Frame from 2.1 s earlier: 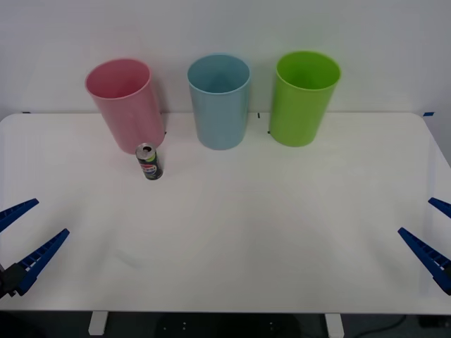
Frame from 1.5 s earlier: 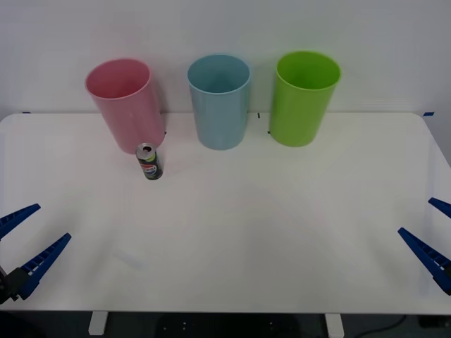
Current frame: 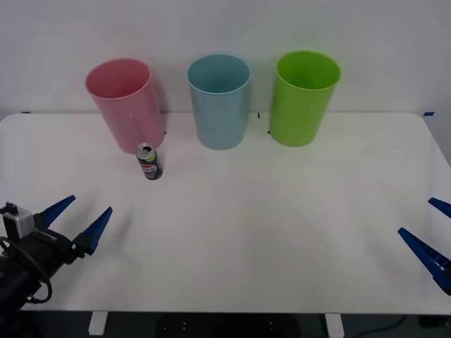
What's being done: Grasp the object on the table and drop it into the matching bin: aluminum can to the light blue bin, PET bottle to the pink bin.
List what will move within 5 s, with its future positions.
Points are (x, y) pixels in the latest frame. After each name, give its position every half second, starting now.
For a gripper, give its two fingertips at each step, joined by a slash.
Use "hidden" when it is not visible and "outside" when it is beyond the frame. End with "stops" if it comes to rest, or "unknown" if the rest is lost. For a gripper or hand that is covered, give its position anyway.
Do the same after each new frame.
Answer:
robot's left gripper: (107, 208)/(72, 197) (123, 198)/(89, 190) (145, 188)/(113, 180) (160, 178)/(128, 171) (164, 169)/(130, 165) (167, 165)/(133, 161) (163, 160)/(129, 157) (167, 158)/(133, 156) (157, 158)/(142, 156) (150, 157)/(148, 157) (148, 155)/(145, 155)

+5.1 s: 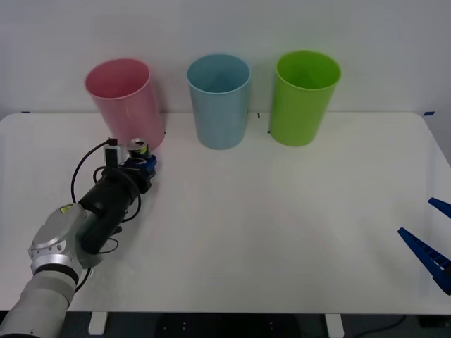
black Pepsi can: (142, 158) (136, 153) (122, 134) (108, 115) (121, 82) (146, 50) (181, 34) (204, 27) (213, 23) (217, 41) hidden
robot's left gripper: (147, 154)/(145, 154) (142, 148)/(140, 147) (130, 135)/(128, 135) (114, 109)/(111, 109) (124, 70)/(122, 69) (156, 42)/(153, 42) (192, 27)/(189, 27) (214, 20)/(211, 20) (219, 18)/(216, 17) (228, 19)/(208, 17) (238, 19)/(198, 16)

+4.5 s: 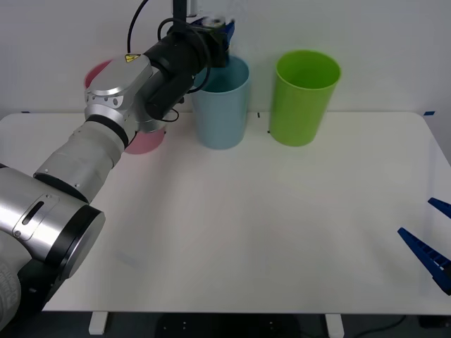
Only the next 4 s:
robot's left gripper: (229, 19)/(207, 17) (238, 19)/(198, 16) (226, 22)/(189, 20) (204, 35)/(169, 32) (183, 55)/(148, 50) (155, 85)/(120, 73) (120, 115)/(86, 95) (80, 144)/(48, 119) (42, 175)/(9, 154)

